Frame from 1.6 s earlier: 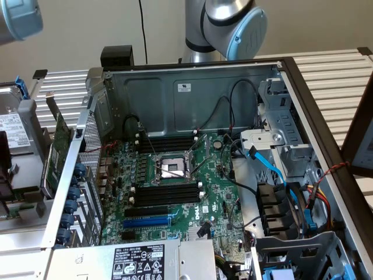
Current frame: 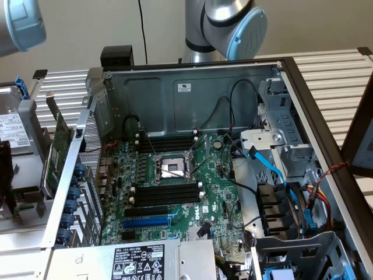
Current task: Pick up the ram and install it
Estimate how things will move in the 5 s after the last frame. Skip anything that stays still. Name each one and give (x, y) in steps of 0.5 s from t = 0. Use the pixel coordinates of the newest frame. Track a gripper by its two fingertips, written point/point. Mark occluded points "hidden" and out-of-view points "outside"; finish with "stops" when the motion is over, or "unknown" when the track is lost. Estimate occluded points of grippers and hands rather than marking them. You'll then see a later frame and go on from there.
green RAM stick: (0, 190) (0, 190) (0, 190) (0, 190) (0, 184) (0, 174) (0, 164) (0, 154) (0, 143) (0, 132) (0, 122)
black robot gripper: (13, 214)/(11, 194) (10, 207)/(7, 189) (7, 202)/(4, 184) outside outside outside outside outside outside outside (1, 120)/(2, 117)

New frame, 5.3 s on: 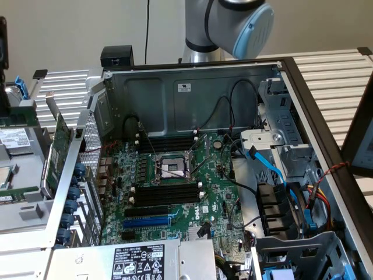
green RAM stick: (0, 118) (6, 114) (16, 111) (29, 108) (44, 107) (60, 105) (75, 104) (90, 103) (104, 101) (119, 100) (134, 100)
black robot gripper: (2, 117)/(4, 113) (13, 113)/(15, 110) (26, 110)/(28, 107) (41, 107)/(43, 104) (56, 106)/(57, 102) (71, 105)/(72, 101) (86, 103)/(87, 100) (101, 102)/(102, 98) (117, 101)/(118, 97) (132, 100)/(132, 96) (147, 99)/(147, 96)

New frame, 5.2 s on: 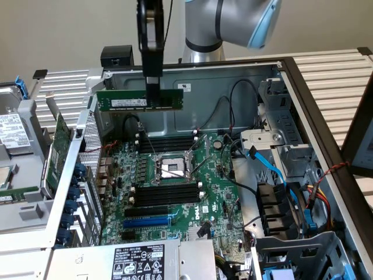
green RAM stick: (140, 100) (149, 100) (156, 100) (158, 99) (160, 98) (160, 94) stops
black robot gripper: (153, 99)/(153, 96) (162, 99)/(162, 96) (169, 99)/(169, 95) (170, 98)/(170, 95) (171, 97)/(171, 93) (172, 93)/(172, 90) stops

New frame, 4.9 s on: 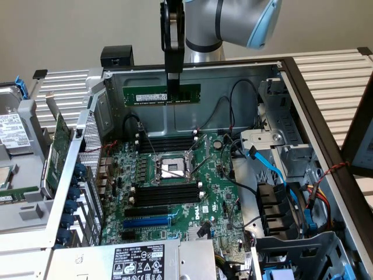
green RAM stick: (162, 94) (162, 95) (161, 96) (161, 102) (162, 108) (162, 114) (162, 119) (163, 124) (163, 128) (163, 131) (165, 135)
black robot gripper: (173, 94)/(173, 90) (173, 95)/(173, 91) (173, 96)/(173, 92) (173, 101)/(173, 98) (173, 108)/(173, 104) (173, 113)/(173, 110) (173, 118)/(173, 114) (173, 122)/(173, 119) (173, 126)/(173, 123) (173, 130)/(173, 126) (175, 134)/(175, 130)

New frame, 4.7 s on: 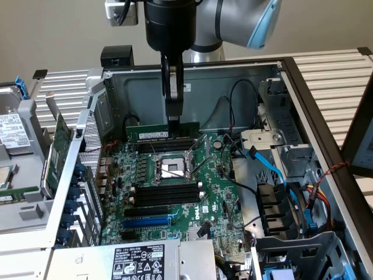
green RAM stick: (164, 133) (165, 137) (166, 142) (166, 148) (166, 152) (167, 157) (167, 161) (167, 165) (168, 170) (168, 174) (168, 178)
black robot gripper: (174, 131)/(174, 128) (175, 135)/(175, 131) (176, 140)/(176, 137) (175, 146)/(175, 143) (176, 151)/(176, 147) (176, 155)/(176, 152) (176, 160)/(176, 156) (177, 164)/(177, 161) (177, 169)/(177, 165) (177, 173)/(177, 169) (177, 176)/(177, 173)

